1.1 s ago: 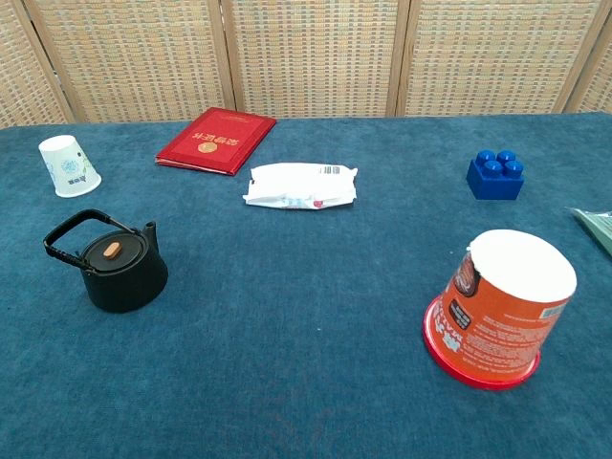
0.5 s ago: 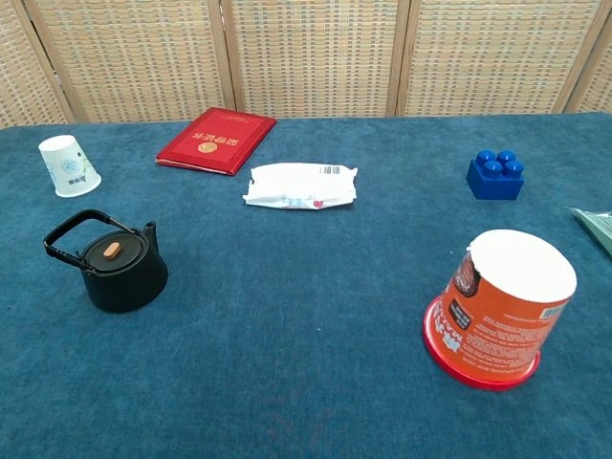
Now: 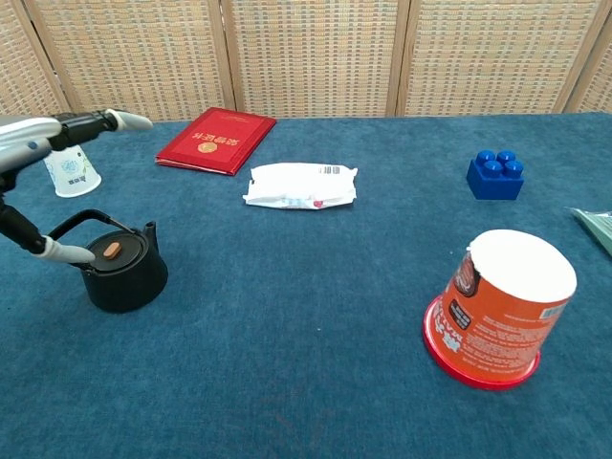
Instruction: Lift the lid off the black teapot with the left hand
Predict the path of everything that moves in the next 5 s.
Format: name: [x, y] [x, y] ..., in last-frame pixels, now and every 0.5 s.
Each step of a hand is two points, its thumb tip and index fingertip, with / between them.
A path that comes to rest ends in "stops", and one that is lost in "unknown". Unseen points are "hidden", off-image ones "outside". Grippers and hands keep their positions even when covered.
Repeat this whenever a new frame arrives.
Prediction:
black teapot: [119, 267] [119, 267] [116, 261] [111, 244] [109, 235] stops
black teapot lid with wooden knob: [114, 252] [114, 252] [110, 248] [103, 232] [99, 223] stops
left robot hand: [93, 257]/[150, 125] [128, 284]/[177, 169] [120, 284]/[159, 177] [87, 256]/[119, 156] [60, 224]/[87, 152] [68, 213]/[85, 175] [83, 213]/[90, 197] [86, 217]/[89, 209] [90, 221]/[94, 214] [94, 222]/[98, 215] [97, 223]/[101, 215]

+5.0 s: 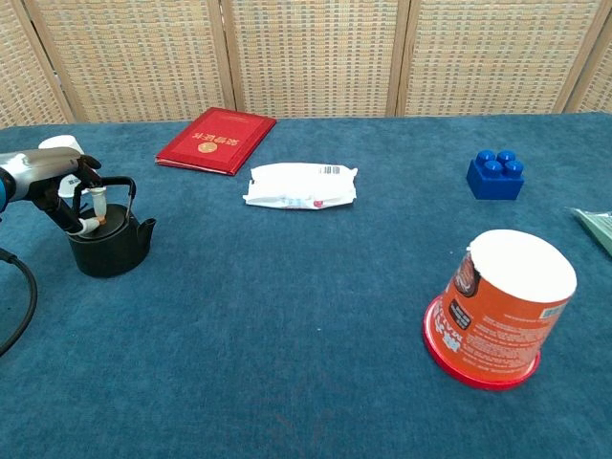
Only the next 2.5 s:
black teapot lid with wooden knob: [99, 223] [101, 223] [101, 191] [174, 200] [197, 245] [200, 251]
left robot hand: [98, 223]/[101, 215] [100, 224]/[103, 216] [98, 189]/[102, 181] [167, 198]/[175, 188] [187, 241]/[203, 218] [133, 182]/[159, 88]

